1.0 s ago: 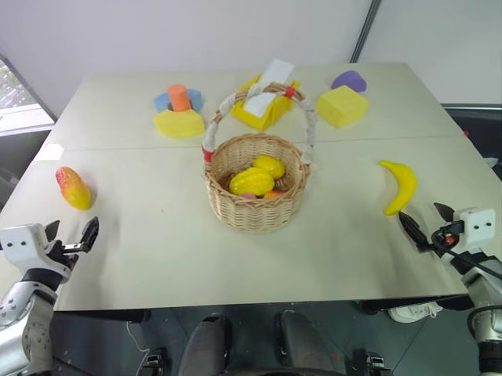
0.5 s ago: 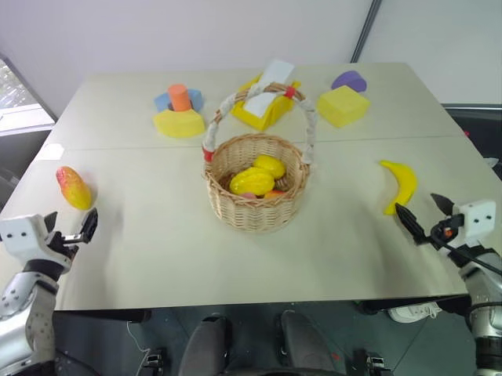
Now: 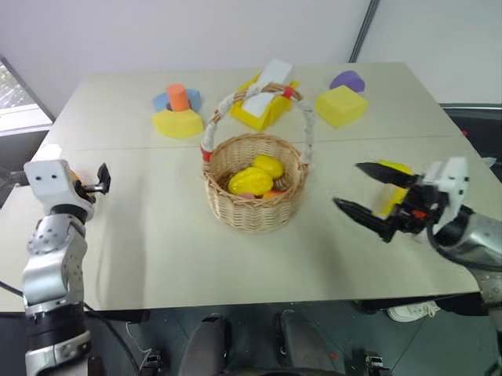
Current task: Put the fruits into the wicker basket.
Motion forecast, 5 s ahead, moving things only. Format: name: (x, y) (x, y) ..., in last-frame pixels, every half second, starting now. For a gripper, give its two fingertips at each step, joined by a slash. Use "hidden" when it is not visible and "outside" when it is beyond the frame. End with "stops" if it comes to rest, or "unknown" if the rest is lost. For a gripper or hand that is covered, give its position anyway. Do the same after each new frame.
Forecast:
red-yellow mango: (74, 188) (74, 188) (74, 188) (111, 187) (197, 183) (261, 157) (263, 180) (267, 181) stops
yellow banana: (402, 185) (402, 185) (402, 185) (402, 185) (402, 185) (402, 185) (402, 185) (400, 186) (389, 183) (314, 164) (260, 154)
left gripper: (0, 168)/(104, 163) (30, 180)/(81, 172) (55, 189)/(85, 181) (100, 190)/(122, 191) (187, 175)/(207, 196) (253, 144)/(270, 170) (266, 148)/(284, 186) (276, 168)/(292, 209) (255, 173)/(271, 212) (191, 166)/(211, 197) (190, 166)/(211, 195)
right gripper: (333, 199)/(355, 164) (256, 204)/(275, 159) (251, 204)/(271, 160) (263, 197)/(283, 155) (290, 183)/(312, 145) (308, 179)/(334, 146) (361, 174)/(395, 158) (388, 186)/(407, 173) (388, 186)/(401, 174) (314, 168)/(328, 154) (264, 157)/(280, 139)

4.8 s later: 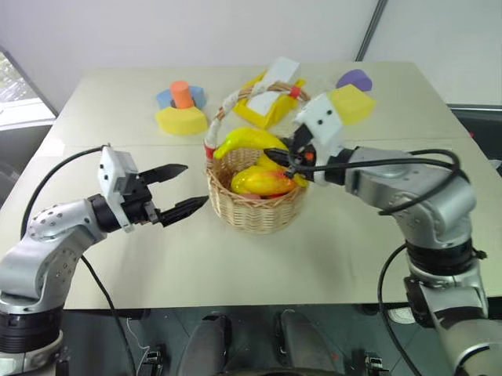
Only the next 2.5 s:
red-yellow mango: (268, 181) (268, 181) (268, 181) (275, 183) (349, 158) (412, 139)
yellow banana: (261, 148) (257, 162) (248, 168) (249, 168) (334, 146) (403, 128)
wicker basket: (257, 172) (257, 172) (257, 172) (262, 174) (343, 150) (410, 132)
left gripper: (188, 167)/(209, 197) (193, 164)/(214, 193) (211, 162)/(229, 193) (217, 165)/(236, 195) (223, 163)/(242, 194) (227, 162)/(245, 192)
right gripper: (264, 150)/(278, 139) (266, 167)/(285, 139) (303, 149)/(326, 137) (305, 144)/(320, 143) (379, 134)/(394, 133) (438, 130)/(457, 130)

